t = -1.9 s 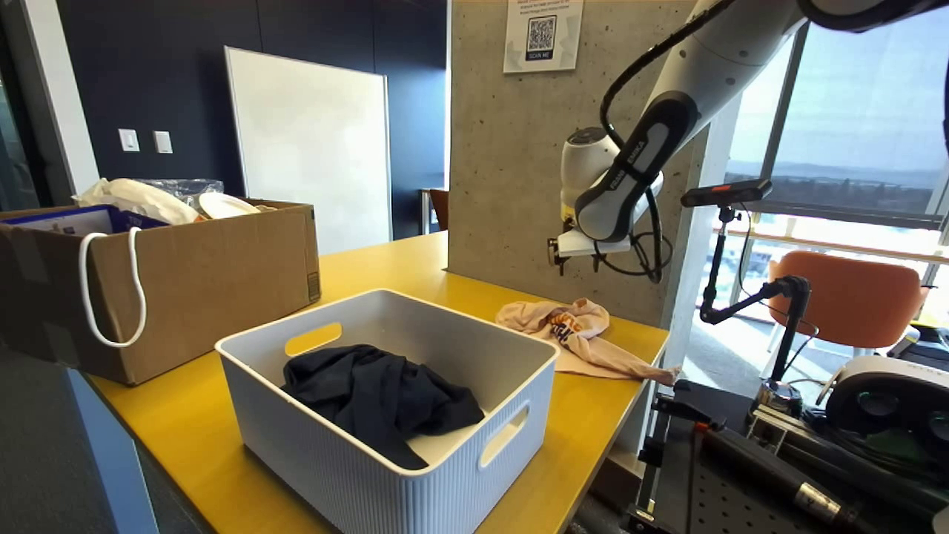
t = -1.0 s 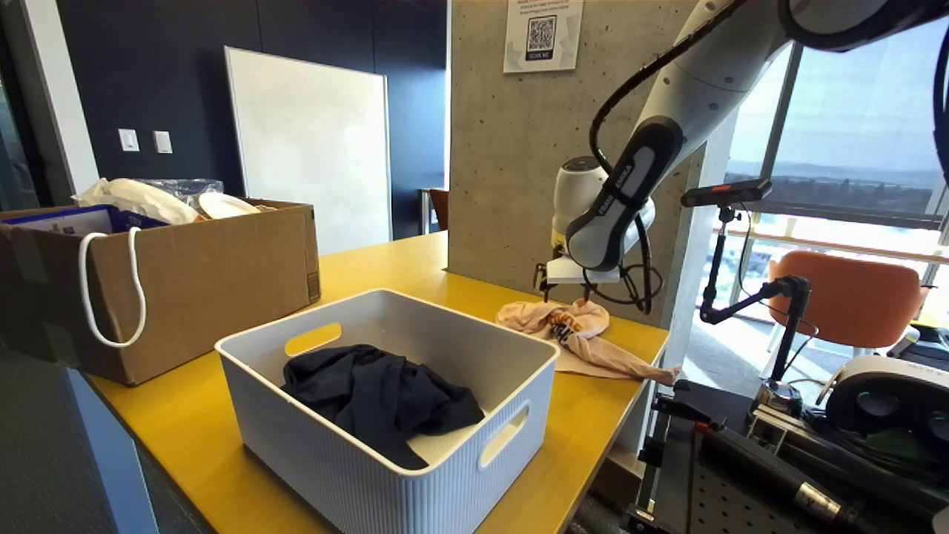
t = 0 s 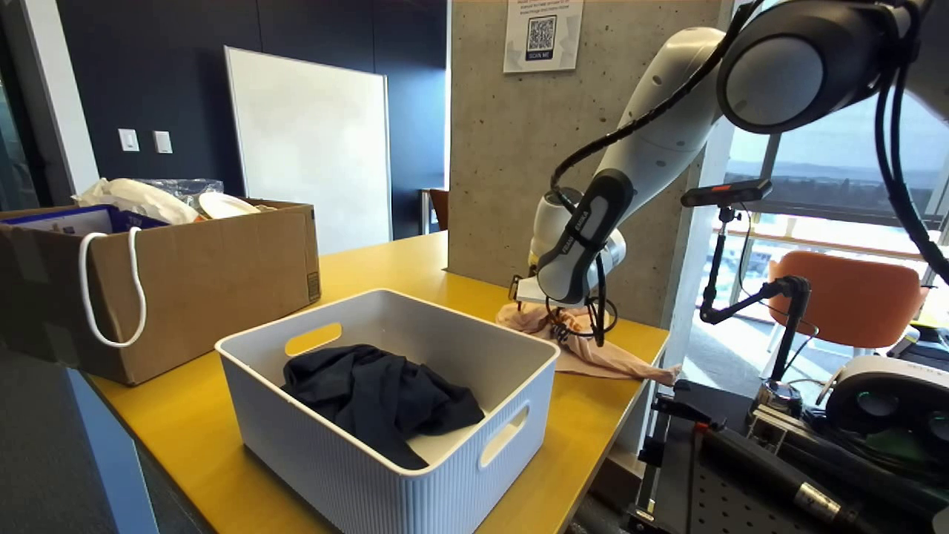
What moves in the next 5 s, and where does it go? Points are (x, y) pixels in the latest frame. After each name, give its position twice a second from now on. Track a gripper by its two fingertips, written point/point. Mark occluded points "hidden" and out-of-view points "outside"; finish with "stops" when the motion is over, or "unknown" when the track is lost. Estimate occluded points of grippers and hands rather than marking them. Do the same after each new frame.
peach printed shirt: (571, 335) (571, 335) (570, 334) (561, 328) (519, 329) (509, 339) (504, 344) (507, 357) stops
gripper: (555, 312)/(520, 308) (544, 317)/(522, 314) (532, 306)/(530, 306) (515, 278)/(513, 278) (475, 268)/(473, 268) (458, 280)/(456, 280) (463, 281)/(461, 281) (490, 268)/(469, 265) (560, 259)/(520, 257) (585, 287)/(548, 293) (573, 327)/(545, 342)

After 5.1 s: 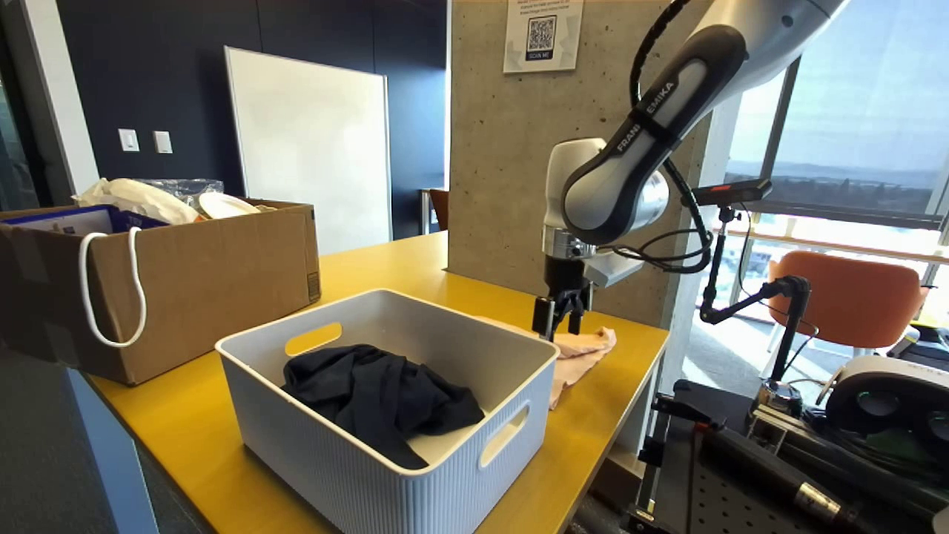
peach printed shirt: (507, 357) (507, 357) (507, 357) (507, 357) (507, 357) (507, 357) (510, 357) (522, 364) (537, 374) (550, 383) (550, 386)
gripper: (572, 334)/(548, 351) (576, 340)/(556, 361) (559, 353)/(549, 380) (555, 376)/(555, 405) (541, 387)/(543, 414) (538, 398)/(539, 407) (556, 384)/(556, 385) (560, 374)/(560, 375) (564, 433)/(564, 434) (614, 391)/(614, 397) (611, 357)/(604, 374)

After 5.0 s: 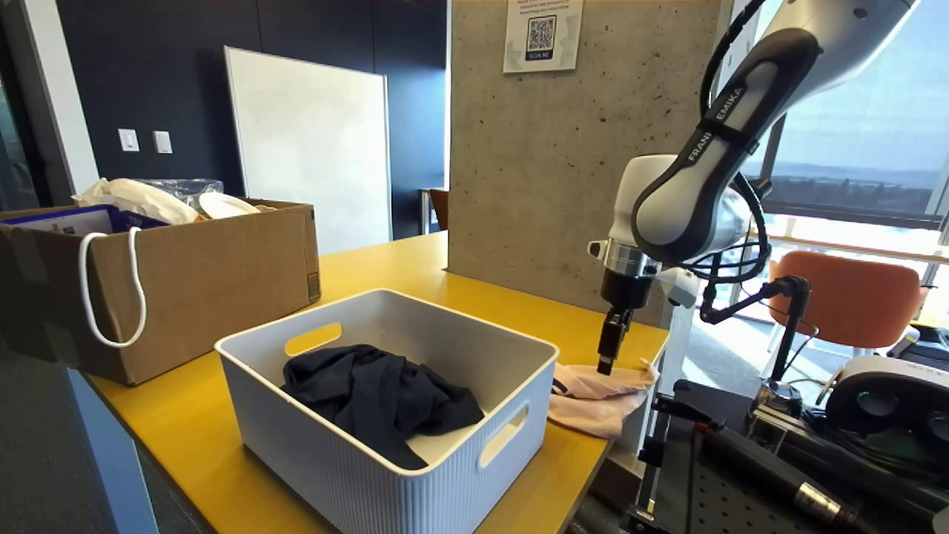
gripper: (611, 357)/(604, 374) (581, 331)/(561, 342) (559, 325)/(537, 333) (529, 332)/(506, 339) (510, 349)/(495, 354) (504, 349)/(501, 350) (515, 326)/(512, 327) (522, 340)/(506, 346) (537, 350)/(515, 358) (549, 344)/(526, 352) (550, 340)/(526, 347)

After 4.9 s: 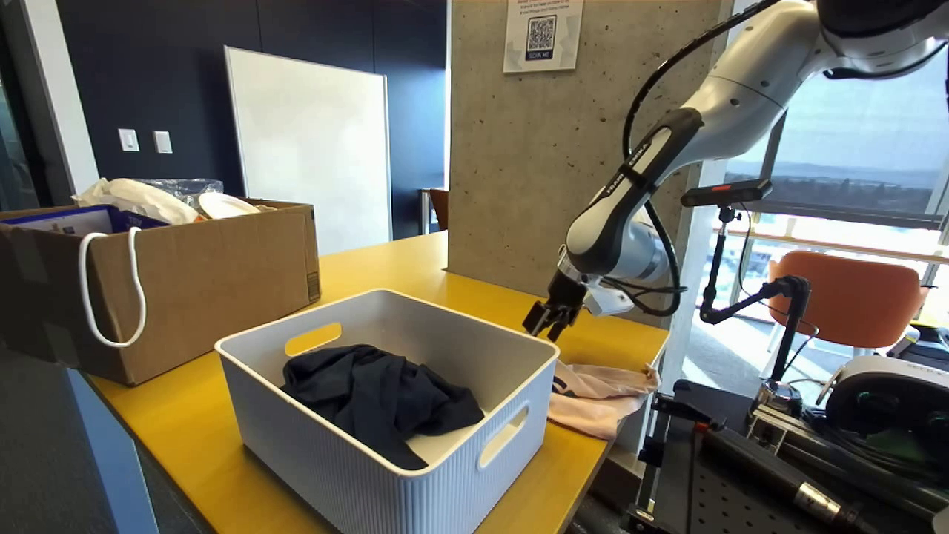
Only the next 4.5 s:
peach printed shirt: (550, 386) (550, 386) (550, 386) (550, 386) (551, 375) (554, 361) (558, 354) stops
gripper: (549, 340)/(526, 347) (547, 345)/(525, 350) (539, 352)/(530, 354) (534, 352)/(533, 352) (540, 322)/(539, 322) (549, 301)/(548, 301) (551, 286)/(551, 287) (559, 286)/(559, 286) (563, 282)/(552, 290) (572, 271)/(544, 282)

